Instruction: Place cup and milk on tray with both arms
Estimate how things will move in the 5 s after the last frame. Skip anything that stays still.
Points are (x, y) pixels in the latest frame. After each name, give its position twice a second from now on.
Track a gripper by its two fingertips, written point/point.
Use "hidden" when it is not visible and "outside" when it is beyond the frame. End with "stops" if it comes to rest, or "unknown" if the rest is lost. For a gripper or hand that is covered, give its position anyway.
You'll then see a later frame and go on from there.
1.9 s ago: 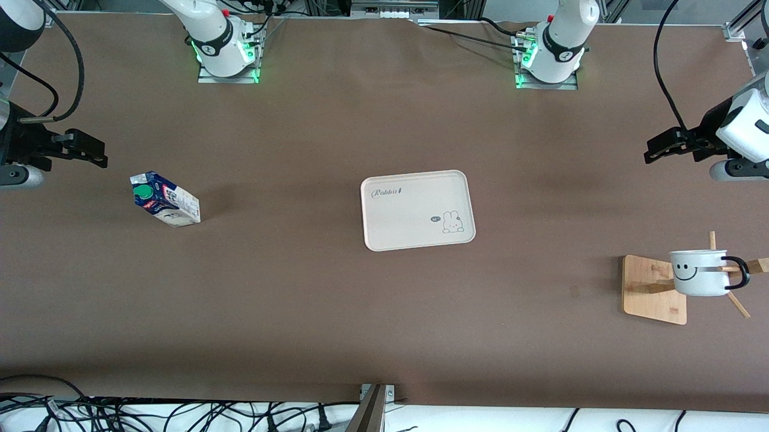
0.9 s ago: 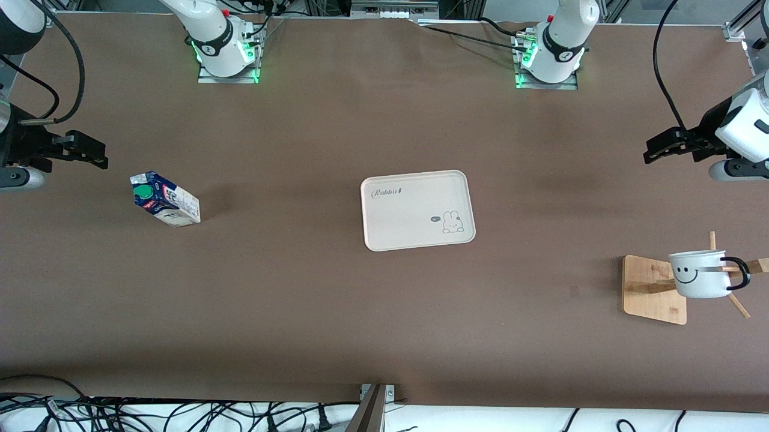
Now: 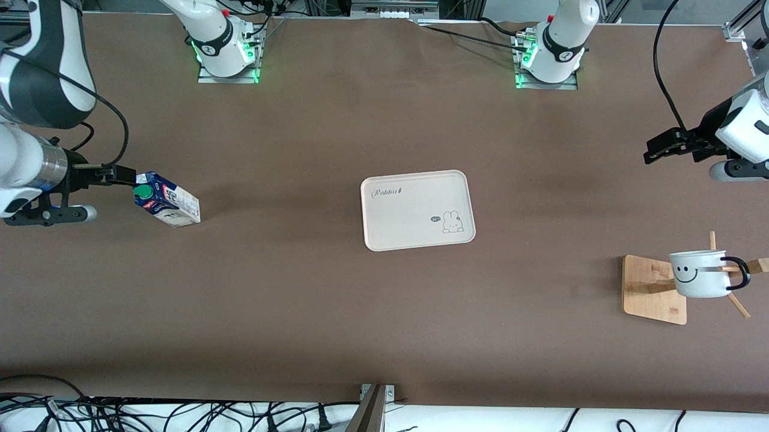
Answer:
blue and white milk carton: (166, 199) (166, 199) (166, 199) (166, 199) (166, 199) (166, 200) (163, 203) (168, 210) (208, 211) (265, 195) (316, 187)
robot's left gripper: (647, 160)/(692, 158) (647, 160)/(692, 159) (647, 160)/(692, 159) (647, 160)/(691, 159) (647, 160)/(691, 159) (646, 160)/(691, 159) (646, 162)/(691, 161) (648, 166)/(693, 164) (649, 168)/(694, 166) (655, 215)/(696, 210) (636, 236)/(674, 232)
robot's right gripper: (88, 184)/(132, 182) (106, 188)/(147, 186) (124, 190)/(162, 188) (122, 186)/(159, 183) (122, 185)/(158, 183) (126, 185)/(160, 182) (138, 185)/(153, 184) (143, 194)/(159, 192) (186, 193)/(202, 193) (248, 167)/(266, 166) (301, 159)/(318, 155)

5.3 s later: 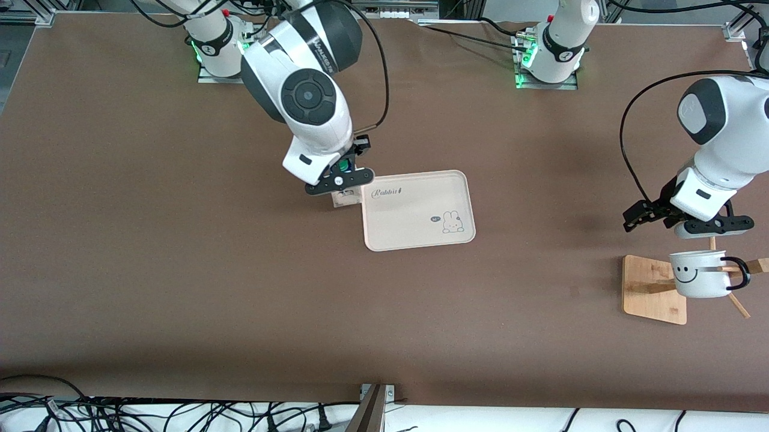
blue and white milk carton: (347, 185) (363, 188) (375, 189) (383, 190) (386, 192) stops
white smiley mug: (703, 272) (703, 272) (703, 272) (703, 272) (703, 272) (703, 272) (703, 273) (707, 277) (712, 281) (699, 279) (686, 278)
robot's left gripper: (627, 229)/(664, 226) (640, 229)/(681, 227) (646, 241)/(691, 241) (637, 241)/(680, 241) (637, 252)/(679, 252) (651, 256)/(678, 256) (665, 259)/(675, 259) (672, 260)/(675, 260) (677, 263)/(680, 263) (670, 263)/(673, 263) (655, 258)/(658, 258)
robot's right gripper: (331, 162)/(347, 158) (352, 169)/(368, 168) (368, 165)/(383, 164) (375, 175)/(391, 174) (375, 182)/(390, 181) (377, 184)/(392, 182) (366, 184)/(402, 181) (355, 186)/(393, 185) (332, 184)/(373, 185) (241, 179)/(286, 183) (155, 190)/(200, 195)

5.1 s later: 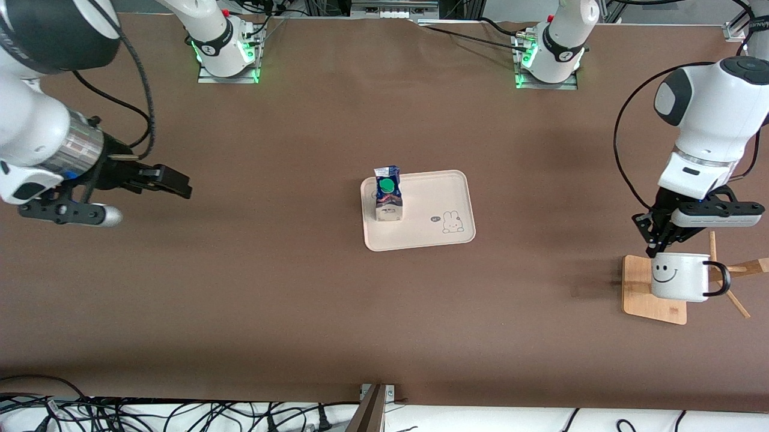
white smiley mug: (684, 277) (630, 257) (574, 232) (497, 219) (467, 208) (459, 202) stops
robot's left gripper: (650, 256)/(653, 256) (605, 237)/(608, 237) (555, 206)/(558, 206) (485, 190)/(488, 191) (454, 181)/(456, 182) (445, 177)/(447, 178) (443, 177)/(445, 177) (443, 179)/(449, 180) (439, 183)/(454, 186) (468, 204)/(504, 207) (574, 188)/(614, 190)
robot's right gripper: (143, 189)/(187, 194) (82, 171)/(129, 178) (45, 170)/(94, 172) (37, 169)/(87, 171) (34, 169)/(86, 169) (38, 172)/(90, 171) (43, 158)/(94, 158) stops

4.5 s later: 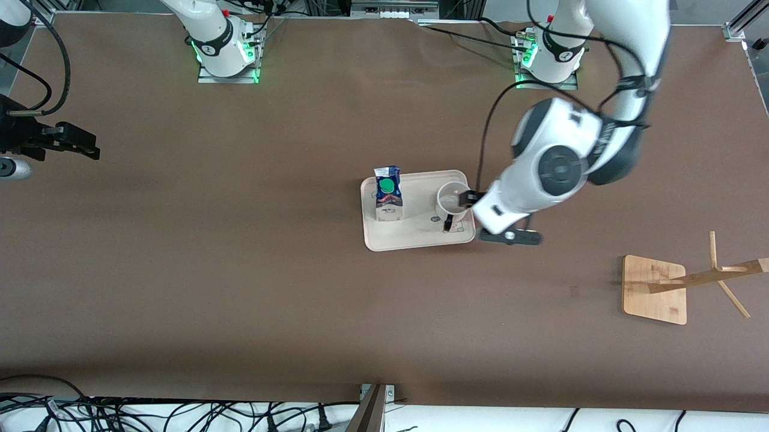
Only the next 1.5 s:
robot's left gripper: (469, 205)/(506, 208) (575, 188)/(616, 189) (622, 162)/(670, 162) (624, 170)/(670, 170)

